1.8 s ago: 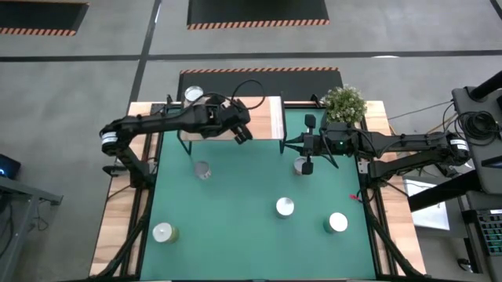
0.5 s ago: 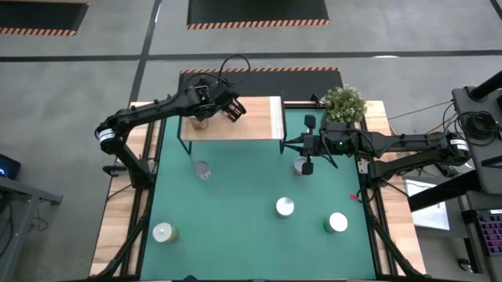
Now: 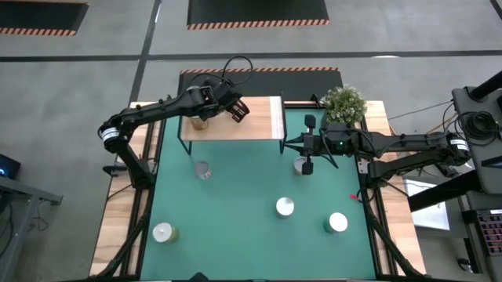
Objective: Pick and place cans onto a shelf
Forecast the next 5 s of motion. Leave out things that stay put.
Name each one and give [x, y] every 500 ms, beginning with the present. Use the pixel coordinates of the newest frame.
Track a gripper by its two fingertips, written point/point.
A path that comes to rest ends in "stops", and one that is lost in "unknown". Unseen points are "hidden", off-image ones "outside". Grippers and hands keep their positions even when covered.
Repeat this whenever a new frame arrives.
robot's left gripper: [232, 98]/[232, 98] [233, 95]/[233, 95] [233, 149]/[233, 149] [212, 189]/[212, 189] [208, 186]/[208, 186] [204, 183]/[204, 183] stops
robot's right gripper: [282, 144]/[282, 144] [282, 144]/[282, 144] [282, 144]/[282, 144] [274, 163]/[274, 163] [277, 180]/[277, 179] [290, 189]/[290, 189] [290, 202]/[290, 202] [291, 202]/[291, 200] [287, 213]/[288, 197] [287, 219]/[288, 199] [289, 220]/[290, 199]

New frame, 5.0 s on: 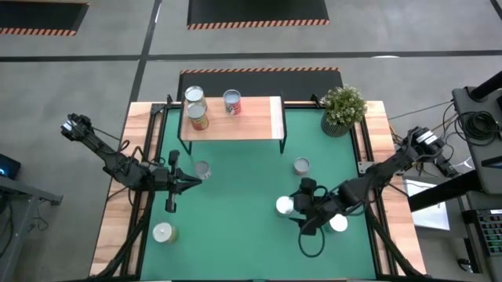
tall can with blue, red and yellow label: [285, 207] [284, 207] [282, 206] [279, 205] [274, 200] [258, 179] [253, 139] [260, 216] [272, 255] [276, 270] [276, 269]
robot's left gripper: [202, 181]/[202, 181] [202, 181]/[202, 181] [202, 181]/[202, 181] [201, 180]/[201, 180] [201, 180]/[201, 180] [195, 172]/[195, 172] [191, 158]/[191, 158] [191, 158]/[191, 158] [195, 162]/[195, 162] [205, 171]/[205, 171] [208, 173]/[208, 173]
robot's right gripper: [289, 220]/[290, 199] [286, 219]/[287, 199] [285, 214]/[286, 200] [281, 211]/[282, 198] [278, 209]/[279, 196] [259, 185]/[262, 171] [250, 139]/[255, 128] [241, 147]/[243, 135] [274, 207]/[271, 195] [281, 239]/[277, 227] [277, 270]/[274, 260]

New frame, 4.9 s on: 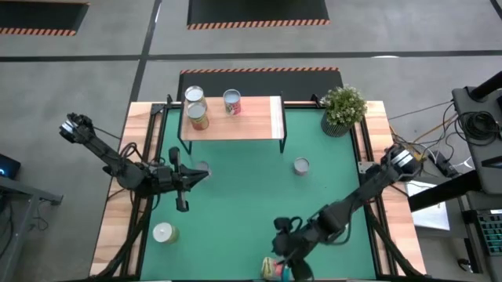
tall can with blue, red and yellow label: [276, 269] [276, 269] [276, 269] [276, 269] [276, 265] [277, 249] [282, 226] [285, 207] [280, 195] [252, 182] [242, 162]
robot's left gripper: [208, 173]/[208, 173] [208, 172]/[208, 172] [208, 172]/[208, 172] [208, 172]/[208, 172] [208, 172]/[208, 172] [207, 172]/[207, 172] [208, 172]/[208, 172] [208, 172]/[208, 172] [208, 172]/[208, 172] [201, 167]/[201, 167] [196, 156]/[196, 156]
robot's right gripper: [277, 266]/[274, 255] [274, 274]/[274, 272] [279, 280]/[279, 279] [276, 277]/[276, 277] [275, 278]/[275, 278] [274, 249]/[274, 248] [282, 235]/[283, 227] [283, 216]/[285, 198] [279, 206]/[279, 193] [252, 201]/[251, 183] [235, 143]/[241, 126]

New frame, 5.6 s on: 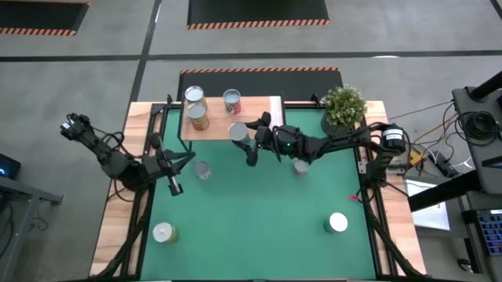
tall can with blue, red and yellow label: [240, 136] [233, 128] stops
robot's left gripper: [195, 153]/[195, 153] [195, 150]/[195, 150] [195, 151]/[195, 151] [195, 151]/[195, 151] [196, 152]/[196, 152] [198, 155]/[198, 155] [201, 158]/[201, 158] stops
robot's right gripper: [233, 138]/[239, 123] [223, 129]/[230, 115] [223, 125]/[232, 112] [223, 126]/[233, 112] [224, 124]/[234, 109] [230, 124]/[238, 105] [244, 132]/[249, 116] [253, 126]/[253, 125] [248, 128]/[248, 128] [242, 128]/[242, 127] [241, 126]/[241, 126]

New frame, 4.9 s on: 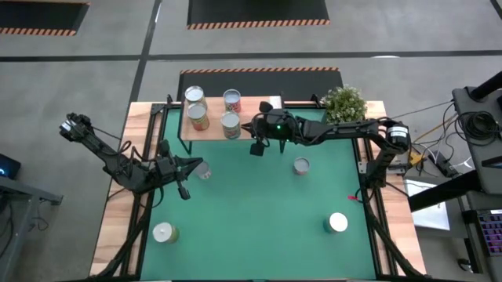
tall can with blue, red and yellow label: [231, 125] [230, 125] [227, 125] [226, 125] [222, 124] [217, 123] [214, 124] [212, 126] [210, 127] [207, 128] [204, 130]
robot's left gripper: [202, 159]/[202, 159] [202, 159]/[202, 159] [202, 159]/[202, 159] [194, 146]/[194, 146] stops
robot's right gripper: [240, 126]/[241, 125] [240, 125]/[240, 125] [236, 126]/[236, 126] [238, 124]/[238, 124] [226, 124]/[227, 123] [227, 117]/[227, 117] [222, 121]/[223, 121] [220, 121]/[220, 121] [221, 120]/[221, 120] [219, 124]/[219, 124] [214, 127]/[214, 127]

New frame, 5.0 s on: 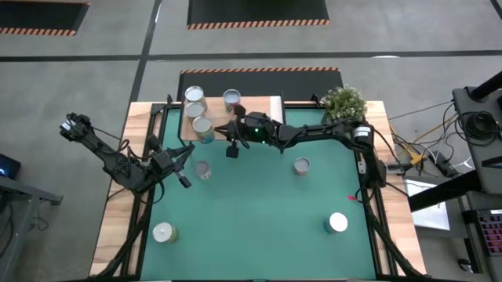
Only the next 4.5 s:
tall can with blue, red and yellow label: [204, 130] [199, 132] [197, 132] stops
robot's left gripper: [194, 145]/[194, 145] [194, 145]/[194, 145] [194, 145]/[194, 145] [194, 145]/[194, 145] [194, 145]/[194, 145] [194, 145]/[194, 145] [195, 146]/[195, 146] [206, 135]/[206, 135] [197, 107]/[197, 107] [197, 113]/[197, 113]
robot's right gripper: [214, 127]/[214, 127] [210, 127]/[210, 127] [208, 127]/[208, 127] [206, 128]/[206, 128] [205, 130]/[205, 130] [211, 130]/[211, 130] [227, 134]/[227, 134] [250, 129]/[250, 129] [259, 124]/[259, 124] [259, 122]/[259, 122]

